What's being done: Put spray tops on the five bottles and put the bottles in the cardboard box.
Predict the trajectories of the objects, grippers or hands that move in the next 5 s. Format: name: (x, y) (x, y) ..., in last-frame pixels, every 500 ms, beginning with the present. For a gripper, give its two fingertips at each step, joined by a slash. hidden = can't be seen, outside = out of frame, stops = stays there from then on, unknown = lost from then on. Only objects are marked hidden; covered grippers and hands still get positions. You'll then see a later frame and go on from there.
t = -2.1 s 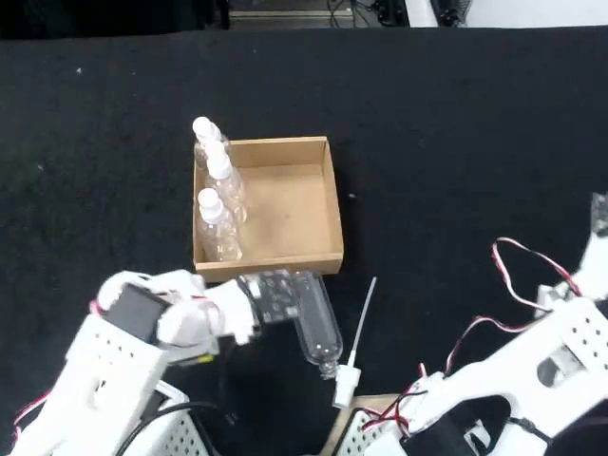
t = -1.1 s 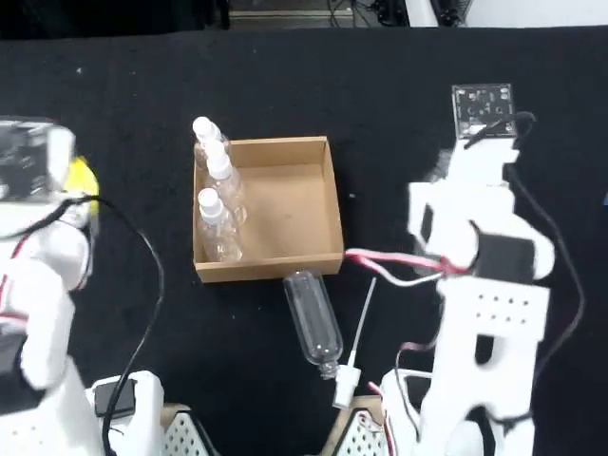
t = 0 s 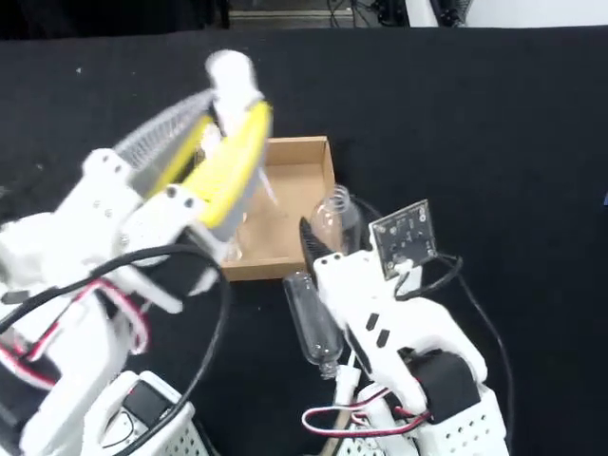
clear plastic bottle: (336, 228) (324, 236) (324, 235) (323, 234) (322, 232) (324, 231) (328, 230) (328, 235) (328, 235) (327, 219) (326, 178)
white spray top with tube: (241, 114) (304, 105) (313, 105) (314, 110) (315, 109) (326, 118) (336, 137) (339, 174) (332, 193) (327, 180) (329, 140)
left gripper: (215, 91)/(267, 103) (282, 85)/(327, 99) (297, 81)/(337, 92) (300, 87)/(339, 97) (302, 85)/(341, 95) (316, 96)/(352, 105) (327, 115)/(363, 126) (321, 152)/(363, 167) (273, 155)/(346, 179) (112, 151)/(188, 141) (91, 187)/(120, 177)
right gripper: (303, 218)/(351, 196) (294, 227)/(340, 204) (294, 227)/(340, 204) (292, 226)/(339, 202) (290, 223)/(336, 199) (290, 223)/(339, 196) (292, 223)/(344, 193) (293, 228)/(348, 196) (293, 228)/(348, 196) (293, 204)/(346, 184) (296, 162)/(348, 150)

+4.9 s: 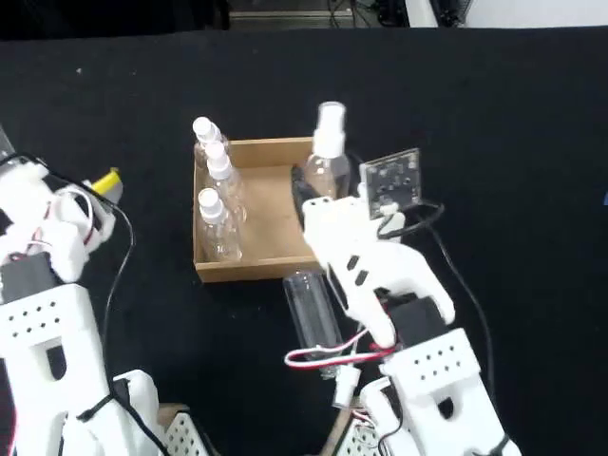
clear plastic bottle: (327, 180) (325, 168) (315, 172) (324, 156) (321, 148) (318, 151) (316, 152) (315, 158) (314, 163) stops
white spray top with tube: (329, 142) (331, 133) (319, 141) (332, 127) (328, 118) (323, 122) (320, 124) (317, 131) (315, 138) stops
left gripper: (87, 180)/(117, 171) (106, 211)/(130, 199) (111, 215)/(133, 201) (111, 215)/(133, 201) (111, 215)/(133, 201) (113, 215)/(135, 201) (117, 214)/(138, 201) (119, 214)/(141, 200) stops
right gripper: (295, 165)/(349, 153) (296, 147)/(347, 141) (289, 155)/(336, 150) (302, 137)/(346, 131) (298, 127)/(343, 123) (295, 131)/(339, 128) (293, 133)/(338, 128) (291, 137)/(338, 129) (289, 142)/(337, 131) (289, 144)/(343, 133) (289, 146)/(350, 135)

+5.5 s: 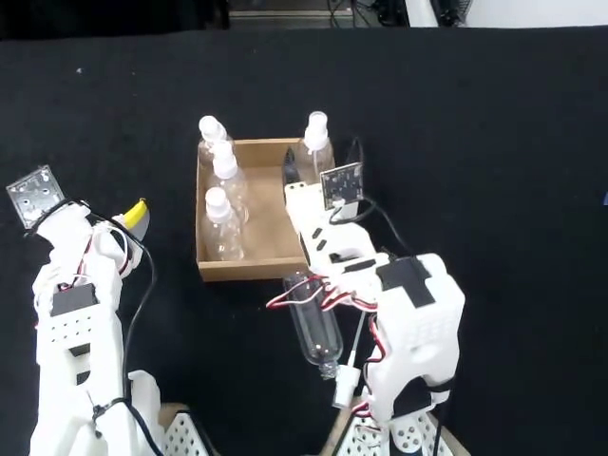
right gripper: (290, 147)/(357, 137) (289, 149)/(358, 138) (291, 150)/(361, 138) (295, 161)/(364, 149) (299, 181)/(364, 166) (302, 198)/(365, 179) (302, 198)/(365, 179) (301, 194)/(361, 175) (301, 200)/(358, 181) (300, 194)/(358, 177) (304, 187)/(361, 170)

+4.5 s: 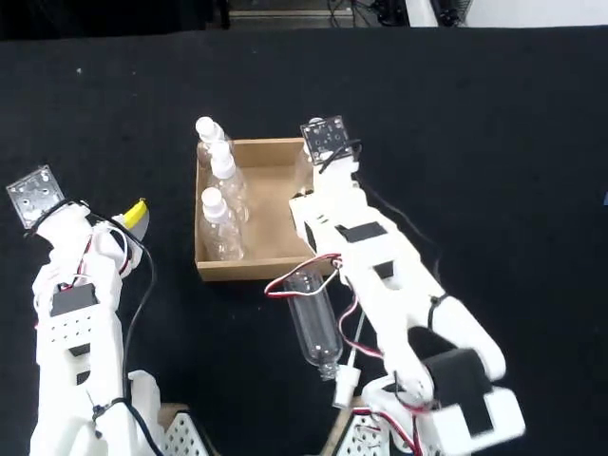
clear plastic bottle: (314, 322) (314, 322) (314, 322) (314, 322) (314, 322) (314, 322) (314, 322) hidden hidden hidden (340, 312)
white spray top with tube: (353, 351) (353, 351) (353, 351) (353, 351) (353, 351) (353, 351) (353, 351) (360, 355) (371, 360) stops
right gripper: (300, 194)/(358, 177) (304, 187)/(361, 170) (304, 186)/(361, 169) (306, 186)/(364, 170) (326, 225)/(381, 203) (319, 269)/(371, 241) (303, 311)/(354, 279) (299, 331)/(345, 299) (303, 337)/(342, 306) (313, 338)/(341, 307) (356, 321)/(382, 290)

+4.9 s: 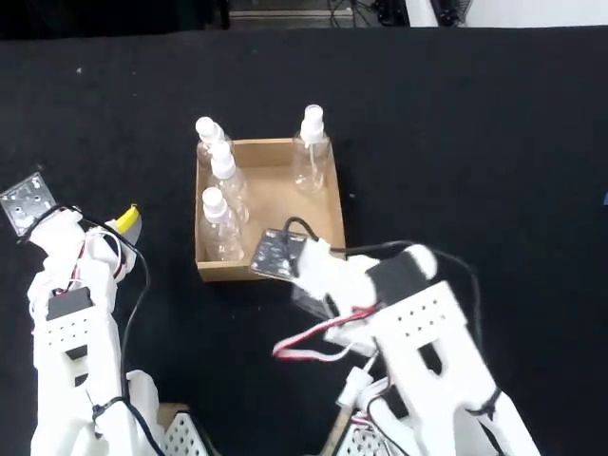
clear plastic bottle: (340, 312) hidden (504, 332) (504, 330) (502, 328) stops
white spray top with tube: (373, 360) (373, 360) (373, 360) (373, 360) (373, 360) (373, 360) (351, 373) (321, 372) stops
left gripper: (114, 219)/(135, 205) (114, 219)/(135, 205) (114, 219)/(135, 205) (114, 219)/(135, 205) (114, 219)/(135, 205) (114, 219)/(135, 205) (114, 219)/(135, 205) (113, 219)/(133, 205) (113, 219)/(133, 205) (114, 219)/(136, 210) (143, 225)/(168, 232)
right gripper: (332, 329)/(353, 292) (456, 290)/(497, 285) (475, 294)/(519, 300) (456, 312)/(491, 312) (413, 337)/(429, 321) (377, 357)/(378, 331) (346, 390)/(339, 366) (315, 391)/(310, 370) (317, 370)/(314, 343) (398, 322)/(403, 297) (472, 320)/(503, 304)

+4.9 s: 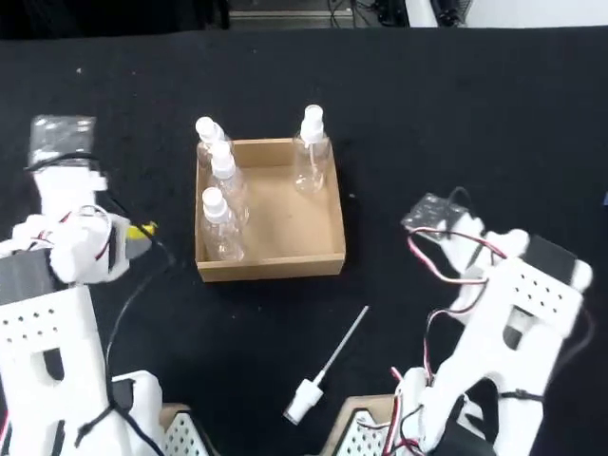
white spray top with tube: (321, 372) (321, 372) (321, 372) (322, 382) (323, 391) (320, 394) (301, 370) (255, 353) (256, 377) (257, 395) (258, 396)
left gripper: (131, 222)/(156, 227) (189, 236)/(218, 254) (275, 333)/(295, 362) (287, 357)/(303, 385) (298, 381)/(310, 409) (299, 388)/(306, 414) (269, 372)/(275, 400) (218, 354)/(223, 382) (219, 371)/(220, 407) (221, 384)/(219, 426) (226, 382)/(229, 421)
right gripper: (470, 317)/(498, 299) (481, 330)/(523, 322) (488, 305)/(537, 329) (488, 304)/(535, 330) stops

